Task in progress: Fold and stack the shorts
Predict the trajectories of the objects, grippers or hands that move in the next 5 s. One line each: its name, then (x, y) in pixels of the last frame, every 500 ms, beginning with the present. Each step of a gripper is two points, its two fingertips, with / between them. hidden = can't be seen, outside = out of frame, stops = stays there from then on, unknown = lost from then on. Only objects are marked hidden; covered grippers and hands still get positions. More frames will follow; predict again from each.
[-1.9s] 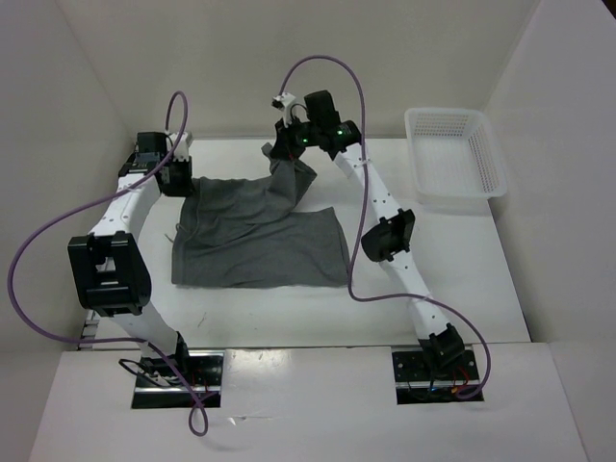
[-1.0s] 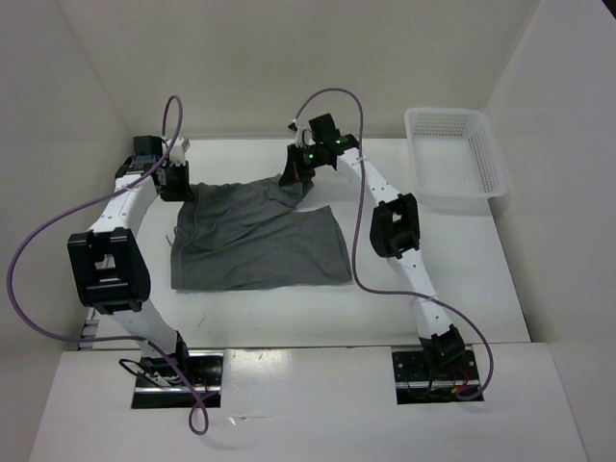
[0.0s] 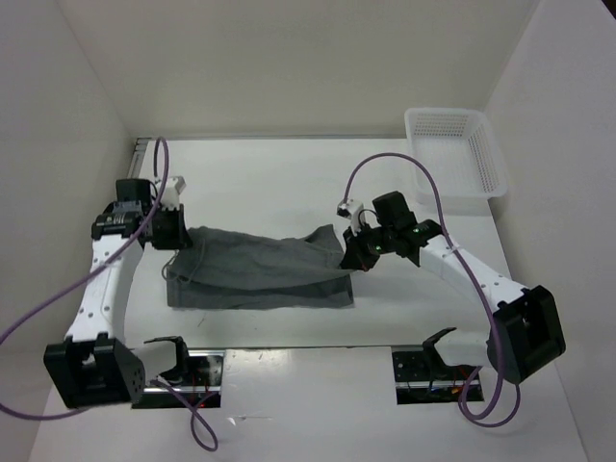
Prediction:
grey shorts: (258, 270) (254, 284) (272, 251) (282, 232) (281, 239) (279, 245) (276, 252) (274, 255) (270, 255) stops
robot's left gripper: (191, 242)/(191, 242) (185, 266)/(185, 266) (208, 199)/(208, 199) (220, 150)/(220, 150) (208, 203)/(208, 203) (197, 231)/(201, 230) (186, 258)/(206, 257) (183, 239)/(203, 237) (195, 260)/(213, 257) (209, 253)/(212, 253) (209, 242)/(209, 242)
robot's right gripper: (342, 265)/(342, 265) (333, 265)/(333, 265) (348, 196)/(348, 196) (352, 148)/(352, 148) (314, 235)/(314, 235) (322, 268)/(327, 260) (339, 263)/(351, 252) (330, 247)/(341, 246) (316, 254)/(326, 255) (311, 256)/(323, 257) (316, 263)/(328, 263)

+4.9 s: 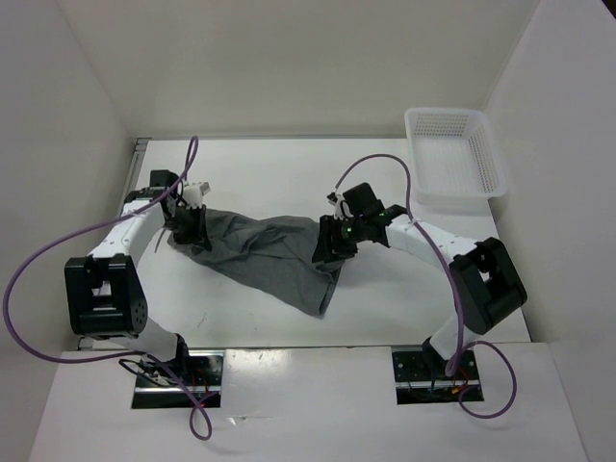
grey shorts: (269, 254) (268, 254) (268, 254) (268, 254) (270, 235) (269, 220) (264, 210) (252, 203) (250, 208) (246, 224) (243, 239)
robot's left gripper: (210, 248)/(210, 248) (209, 240)/(209, 240) (208, 239)/(208, 239) (209, 239)/(209, 239) (217, 233)/(217, 233) (225, 200)/(225, 200) (190, 196)/(190, 196) (183, 194)/(183, 194) (183, 174)/(183, 174) (170, 213)/(170, 213) (167, 238)/(168, 238)
robot's right gripper: (312, 260)/(323, 261) (317, 264)/(328, 263) (304, 272)/(316, 272) (312, 266)/(318, 267) (327, 243)/(327, 243) (324, 195)/(324, 195) (341, 199)/(341, 199) (340, 200)/(340, 200) (334, 167)/(334, 167) (331, 223)/(331, 223) (311, 269)/(311, 269)

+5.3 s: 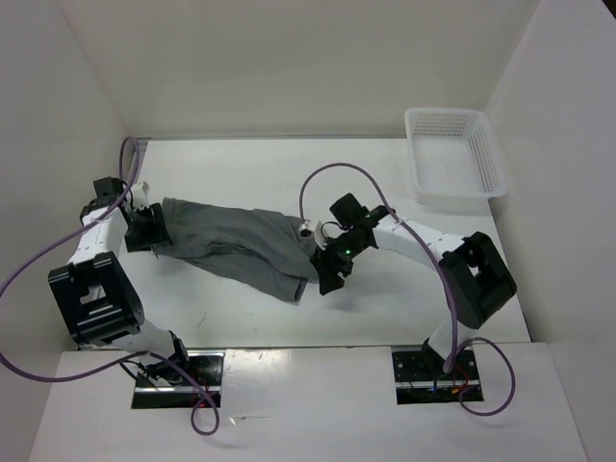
grey shorts: (243, 245) (241, 247) (240, 249) (265, 232) (297, 210) (300, 208) (301, 207) (301, 207) (300, 207) (293, 205) (285, 203)
robot's left gripper: (151, 248)/(171, 242) (130, 233)/(160, 224) (144, 244)/(165, 237) (170, 242)/(170, 242) (214, 229)/(225, 226) (194, 210)/(215, 208) (207, 237)/(228, 235) (220, 244)/(238, 241) (234, 242)/(236, 241) (227, 210)/(227, 210) (215, 175)/(215, 175)
robot's right gripper: (321, 292)/(326, 278) (310, 213)/(327, 205) (298, 238)/(310, 234) (308, 221)/(308, 221) (319, 159)/(343, 158) (346, 173)/(364, 172) (364, 182)/(379, 184) (365, 191)/(380, 194) (370, 197)/(370, 197) (370, 194)/(370, 194) (375, 163)/(375, 163)

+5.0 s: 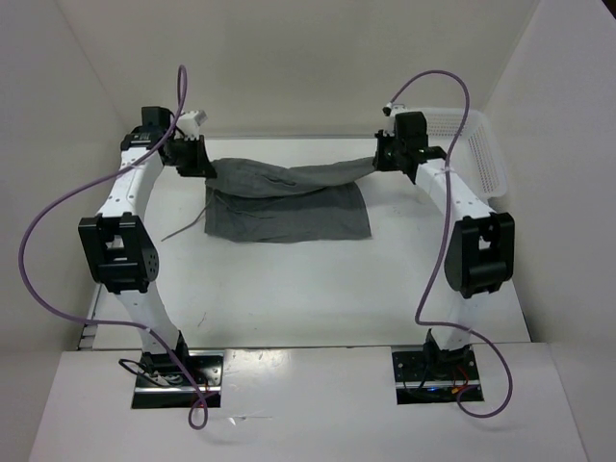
grey shorts: (285, 202) (287, 217) (284, 219) (284, 219) (284, 219) (284, 219) (284, 219) (284, 219) (284, 219) (288, 220) (291, 220)
robot's left gripper: (215, 175)/(215, 175) (207, 242)/(207, 242) (194, 244)/(209, 242) (179, 207)/(206, 204) (208, 195)/(226, 196) (198, 211)/(216, 212) (195, 206)/(219, 207) (186, 209)/(215, 211) (185, 227)/(213, 228) (195, 232)/(220, 229) (217, 235)/(217, 235)
robot's right gripper: (375, 163)/(375, 163) (368, 226)/(368, 226) (357, 246)/(372, 242) (350, 183)/(353, 183) (341, 193)/(341, 193) (346, 187)/(346, 187) (342, 188)/(354, 189) (341, 220)/(359, 224) (344, 213)/(362, 215) (342, 203)/(360, 204) (342, 202)/(359, 203)

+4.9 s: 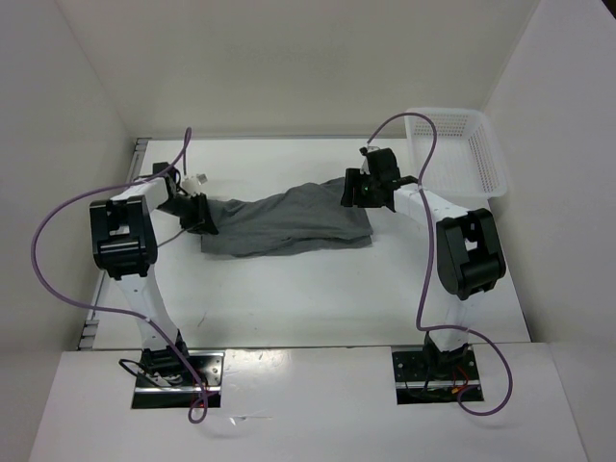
grey shorts: (293, 220) (284, 217) (270, 200) (295, 200) (309, 198) (323, 204) (332, 211) stops
robot's left gripper: (214, 235)/(217, 234) (208, 215)/(208, 215) (216, 174)/(216, 174) (287, 181)/(287, 181) (318, 174)/(318, 174) (329, 188)/(330, 189) (343, 207)/(359, 219) (330, 164)/(349, 178) (267, 189)/(290, 197) (272, 174)/(294, 182) (274, 186)/(294, 192)
robot's right gripper: (342, 202)/(359, 203) (335, 192)/(351, 191) (324, 213)/(334, 212) (318, 209)/(327, 208) (320, 210)/(328, 210) (356, 187)/(368, 189) (375, 180)/(389, 183) (376, 172)/(388, 175) (327, 190)/(343, 189) (324, 199)/(338, 195) (331, 200)/(332, 200)

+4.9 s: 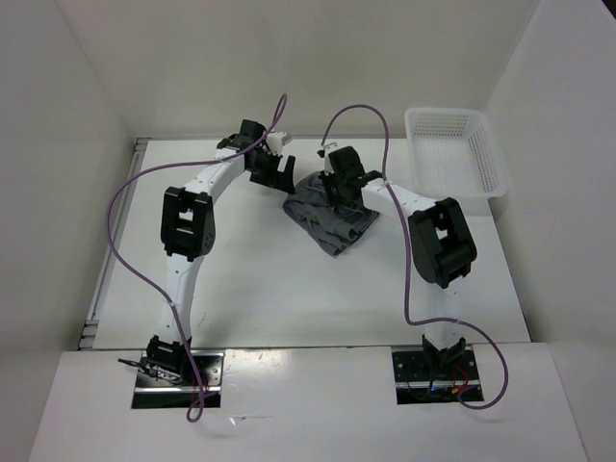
grey shorts: (331, 212) (332, 212) (331, 218) (333, 219) (330, 221) (316, 221) (299, 214) stops
robot's left gripper: (273, 186)/(294, 192) (275, 186)/(295, 191) (278, 183)/(298, 189) (291, 192)/(310, 198) (296, 217)/(300, 219) (285, 230)/(288, 230) (259, 220)/(274, 225) (257, 224)/(278, 232) (254, 209)/(278, 218) (242, 200)/(267, 207) (242, 201)/(266, 207)
robot's right gripper: (330, 200)/(331, 199) (332, 201)/(333, 200) (333, 238)/(334, 236) (328, 224)/(334, 218) (351, 219)/(351, 219) (339, 214)/(339, 214) (314, 197)/(314, 197) (322, 209)/(322, 209) (323, 220)/(323, 220) (314, 212)/(328, 204) (314, 216)/(329, 210)

